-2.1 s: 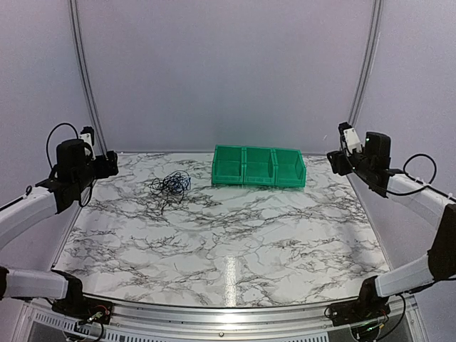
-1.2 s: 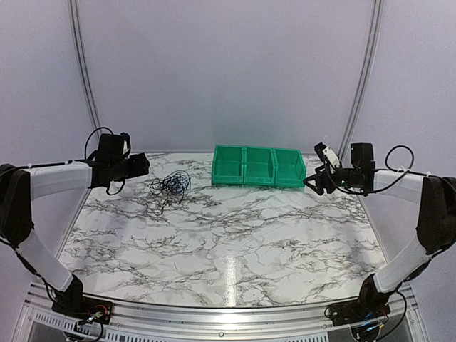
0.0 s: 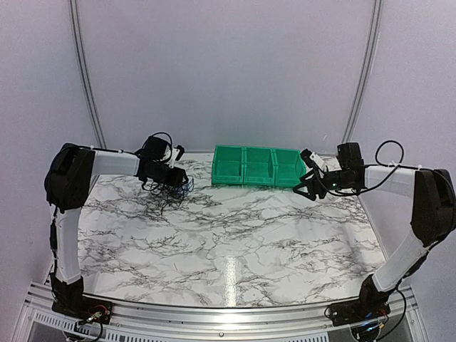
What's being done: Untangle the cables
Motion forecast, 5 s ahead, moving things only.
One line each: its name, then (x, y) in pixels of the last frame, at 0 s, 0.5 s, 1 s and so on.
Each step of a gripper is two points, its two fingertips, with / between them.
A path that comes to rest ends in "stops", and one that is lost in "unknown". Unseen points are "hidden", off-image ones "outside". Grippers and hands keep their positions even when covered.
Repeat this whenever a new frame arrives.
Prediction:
blue cable: (182, 185) (195, 207) (207, 222) (207, 222) (207, 222) (208, 222) (209, 217) (210, 207) (220, 178) (253, 152) (252, 162)
blue cable: (180, 185) (193, 208) (205, 222) (205, 222) (205, 222) (205, 223) (206, 224) (207, 226) (200, 229) (200, 229) (195, 232)
tangled black cables: (169, 192) (178, 213) (191, 224) (191, 224) (191, 224) (190, 225) (189, 226) (187, 227) (182, 229) (178, 231) (170, 234)
robot's left gripper: (176, 178)/(187, 181) (194, 214)/(202, 218) (174, 176)/(190, 182) (164, 182)/(179, 185) (165, 182)/(181, 185) (193, 193)/(208, 196) (200, 207)/(215, 207) (197, 208)/(211, 208) (192, 213)/(206, 213) (188, 214)/(202, 214) (179, 216)/(193, 217)
robot's right gripper: (293, 190)/(300, 180) (289, 195)/(294, 187) (248, 199)/(249, 191) (222, 210)/(227, 201) (220, 213)/(220, 213) (216, 195)/(216, 195) (217, 198)/(217, 198) (217, 145)/(217, 145) (250, 67)/(250, 67) (301, 29)/(301, 29) (299, 67)/(300, 66)

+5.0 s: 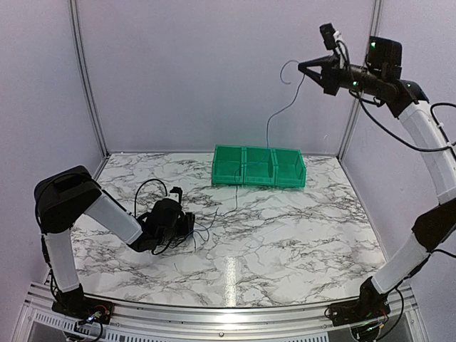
blue cable: (252, 162) (249, 200) (250, 203) (253, 216) (249, 217) (245, 217) (253, 177) (268, 143) (259, 139) (240, 141) (229, 151)
robot's left gripper: (179, 216)/(193, 217) (172, 204)/(189, 207) (196, 213)/(208, 220) (204, 235)/(213, 242) (203, 238)/(212, 245) (204, 238)/(213, 244) (203, 236)/(208, 240) (200, 222)/(210, 228) (180, 154)/(202, 160) (160, 156)/(187, 166) (153, 154)/(181, 163)
robot's right gripper: (299, 67)/(300, 66) (292, 141)/(292, 141) (289, 146)/(289, 145) (291, 188)/(296, 181) (256, 225)/(259, 210) (251, 215)/(251, 214) (275, 129)/(275, 129) (272, 132)/(272, 132) (262, 120)/(263, 120) (241, 117)/(241, 117) (228, 130)/(228, 130)

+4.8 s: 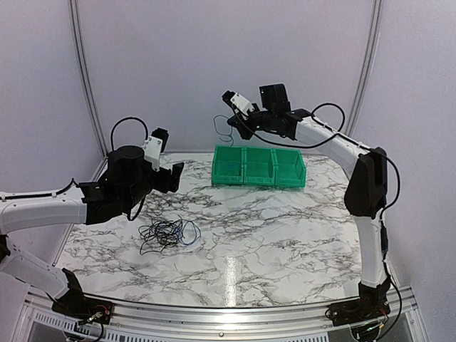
blue cable: (228, 145) (229, 160) (230, 166) stops
blue cable: (188, 232) (188, 232) (188, 232) (188, 232) (188, 232) (188, 232) (188, 232) (188, 232) (189, 216) (192, 211) (196, 213)
robot's left gripper: (155, 156)/(182, 165) (152, 152)/(180, 161) (151, 151)/(179, 160) (151, 151)/(179, 161) (149, 149)/(177, 159) (155, 157)/(181, 166) (165, 209)/(178, 209) (178, 227)/(187, 224) (189, 210)/(189, 210) (188, 199)/(189, 199) (193, 201)/(193, 201)
robot's right gripper: (230, 123)/(230, 123) (231, 140)/(231, 139) (233, 151)/(234, 151) (234, 159)/(234, 159) (232, 165)/(239, 158) (233, 173)/(237, 167) (218, 223)/(219, 219) (219, 221)/(220, 215) (219, 219)/(220, 213) (206, 188)/(208, 174) (200, 203)/(200, 190)

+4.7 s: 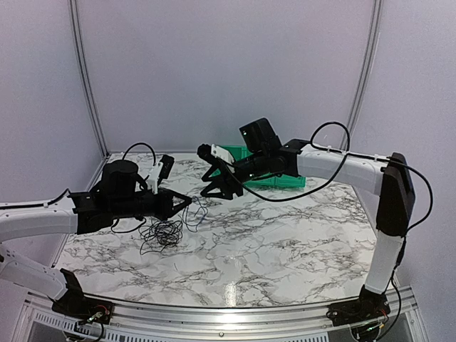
blue cable: (195, 213) (197, 213) (198, 213) (196, 208) (206, 209) (216, 210) (220, 207) (221, 206) (223, 207) (227, 203) (228, 192)
robot's left gripper: (190, 201)/(191, 201) (194, 200)/(194, 200) (192, 198)/(199, 199) (168, 198)/(171, 198) (131, 205)/(133, 204) (151, 201)/(167, 200) (176, 209)/(192, 211) (199, 217)/(213, 222) (216, 216)/(226, 222) (214, 230)/(214, 230) (205, 226)/(206, 226)
robot's right gripper: (202, 195)/(203, 180) (199, 203)/(198, 194) (198, 197)/(198, 197) (201, 192)/(201, 191) (224, 158)/(224, 158) (231, 158)/(231, 158) (227, 176)/(227, 175) (233, 183)/(233, 183) (233, 182)/(233, 182) (250, 167)/(250, 167) (278, 151)/(278, 151)

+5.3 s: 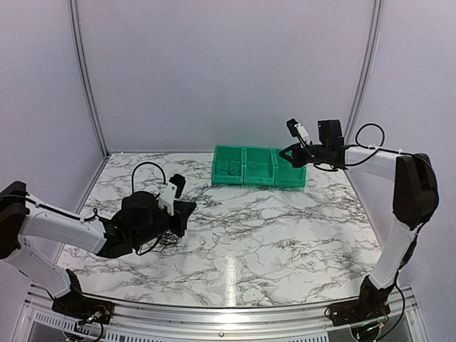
blue cable: (220, 183) (215, 176) (229, 167) (231, 142) (228, 140) (227, 145) (228, 162) stops
robot's left gripper: (195, 206)/(195, 206) (180, 191)/(181, 191) (211, 143)/(212, 143) (227, 120)/(227, 120) (228, 103)/(228, 103) (226, 120)/(227, 119) (227, 151)/(227, 151) (225, 156)/(229, 155) (214, 156)/(221, 154) (190, 160)/(201, 160) (132, 159)/(158, 162)
robot's right gripper: (281, 154)/(281, 154) (276, 164)/(276, 164) (272, 151)/(279, 148) (295, 172)/(304, 163) (298, 174)/(308, 165) (298, 176)/(308, 166) (297, 178)/(306, 169) (297, 179)/(306, 169) (297, 179)/(306, 169) (292, 185)/(300, 174) (229, 201)/(232, 191)

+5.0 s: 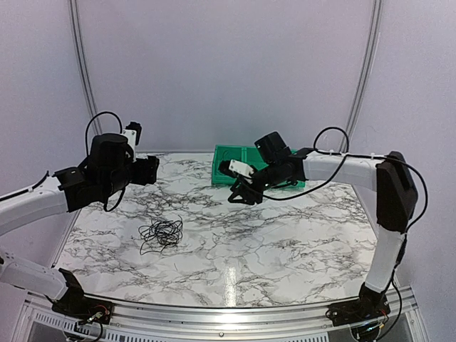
tangled black cables: (162, 234) (162, 234) (162, 232) (163, 224) (172, 222) (174, 221) (176, 220) (177, 219) (185, 196) (197, 177) (199, 194)
robot's left gripper: (132, 159)/(158, 162) (128, 199)/(144, 197) (143, 230)/(146, 227) (151, 182)/(151, 182) (158, 177)/(158, 177) (160, 180)/(160, 180) (156, 181)/(163, 183) (163, 196)/(172, 196) (168, 220)/(177, 220) (168, 219)/(175, 219) (142, 191)/(155, 192)
robot's right gripper: (229, 201)/(232, 191) (193, 227)/(194, 219) (200, 230)/(201, 221) (198, 222)/(199, 211) (180, 176)/(185, 158) (174, 203)/(176, 189) (173, 193)/(173, 193) (173, 186)/(173, 185) (189, 127)/(189, 127) (218, 72)/(218, 72) (203, 131)/(203, 131)

